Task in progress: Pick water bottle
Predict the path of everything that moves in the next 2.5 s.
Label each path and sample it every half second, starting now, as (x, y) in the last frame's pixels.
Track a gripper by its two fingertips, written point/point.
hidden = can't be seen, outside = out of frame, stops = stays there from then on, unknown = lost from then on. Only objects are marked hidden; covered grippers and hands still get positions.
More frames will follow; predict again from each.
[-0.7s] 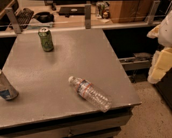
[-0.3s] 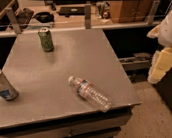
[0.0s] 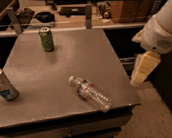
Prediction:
clear plastic water bottle: (92, 94) (92, 94) (92, 94) (92, 94) (92, 94) (93, 87)
robot gripper: (134, 84)/(133, 40) (101, 92)/(107, 50) (80, 101)/(93, 60) (72, 107)/(88, 68) (74, 107)/(92, 75) (80, 93)/(89, 78)

